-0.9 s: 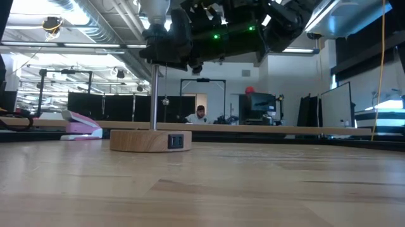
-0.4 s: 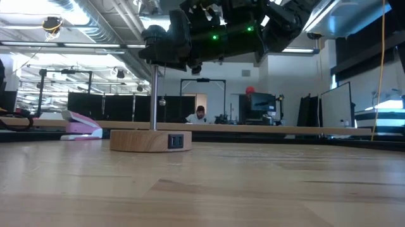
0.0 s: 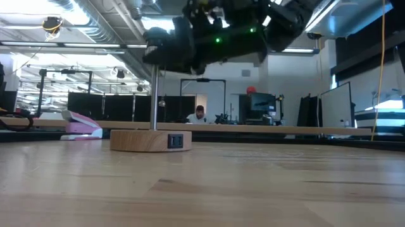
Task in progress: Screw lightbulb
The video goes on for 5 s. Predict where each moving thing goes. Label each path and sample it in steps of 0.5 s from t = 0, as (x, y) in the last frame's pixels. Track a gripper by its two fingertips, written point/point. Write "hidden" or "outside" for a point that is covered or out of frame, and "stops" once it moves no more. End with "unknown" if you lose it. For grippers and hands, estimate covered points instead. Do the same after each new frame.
white lightbulb: hidden (101, 20) (84, 71) (74, 116) (90, 120) (93, 128) stops
robot's left gripper: outside (105, 21)/(115, 16) (84, 66)/(95, 62) (69, 110)/(84, 108) (88, 114)/(104, 118) (89, 108)/(106, 111) (129, 53)/(135, 44) (129, 34)/(130, 16) (131, 50)/(129, 32) (120, 53)/(115, 35) (112, 64)/(107, 46)
robot's right gripper: (144, 57)/(153, 66) (184, 17)/(188, 30) (217, 44)/(216, 56) (218, 60)/(219, 72) (218, 61)/(218, 72) (217, 62)/(218, 72) (229, 23)/(230, 37) (274, 37)/(274, 46) (297, 51)/(297, 52) (311, 50)/(311, 50) (313, 63)/(313, 63)

